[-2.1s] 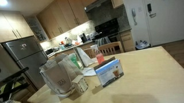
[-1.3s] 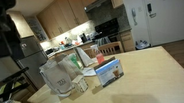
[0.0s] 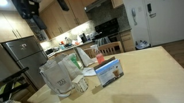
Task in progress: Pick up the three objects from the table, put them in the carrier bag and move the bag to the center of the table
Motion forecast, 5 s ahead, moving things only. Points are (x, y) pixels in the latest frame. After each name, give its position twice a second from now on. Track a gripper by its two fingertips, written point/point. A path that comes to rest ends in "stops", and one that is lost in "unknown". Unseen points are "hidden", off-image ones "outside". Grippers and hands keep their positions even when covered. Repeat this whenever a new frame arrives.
gripper: (67, 10)/(46, 28) (70, 21)/(47, 33) (71, 29)/(51, 38) (72, 31)/(53, 40) (79, 43)/(62, 51) (85, 54)/(71, 60) (85, 56)/(73, 62) (87, 66)/(77, 72) (92, 66)/(86, 73) (85, 66)/(80, 72) (81, 64)/(74, 69)

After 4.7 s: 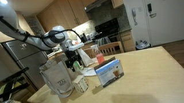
gripper: (81, 65)/(75, 71) (81, 65)/(73, 71) (81, 66)/(73, 72) (81, 72)/(73, 77) (83, 76)/(75, 81) (84, 76)/(76, 81) (83, 72)/(75, 78) (85, 72)/(77, 78) (84, 74)/(76, 80) (82, 77)/(73, 83) (81, 79)/(72, 85)

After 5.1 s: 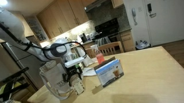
small cream patterned carton: (78, 87) (78, 87) (79, 87) (79, 83) (79, 73) (76, 56) (62, 48) (52, 51) (52, 59) (55, 66) hidden
gripper: (81, 79)/(71, 85) (81, 80)/(71, 86) (80, 80)/(73, 85) (79, 78)/(74, 81) (80, 68)/(76, 71) (76, 48)/(72, 52) (60, 40)/(57, 44) (49, 43)/(47, 46) (51, 52)/(48, 56) (61, 63)/(57, 66) (65, 64)/(59, 70)

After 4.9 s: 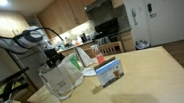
gripper: (65, 64)/(59, 70) (65, 60)/(59, 66) (56, 51)/(50, 56) (57, 44)/(49, 51) (70, 50)/(59, 58) (80, 57)/(69, 65) (81, 59)/(70, 67) (88, 64)/(79, 74) (95, 62)/(89, 71) (94, 63)/(89, 72) (95, 58)/(93, 63)

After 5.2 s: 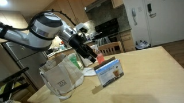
gripper: (96, 57)/(95, 61) (99, 56)/(99, 59) (101, 58)/(102, 61) (103, 56)/(103, 57) (103, 56)/(103, 56) (103, 57)/(103, 57) (101, 56)/(101, 56) (104, 60)/(104, 60) (104, 62)/(105, 62) (103, 60)/(103, 60) (104, 61)/(104, 61)

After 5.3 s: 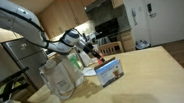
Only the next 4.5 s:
gripper: (104, 61)/(104, 61) (104, 62)/(104, 62) (107, 67)/(107, 67) (108, 68)/(108, 68) (108, 67)/(108, 67) (107, 67)/(107, 67) (108, 67)/(108, 67) (108, 67)/(108, 67) (109, 66)/(109, 66) (110, 64)/(110, 64)

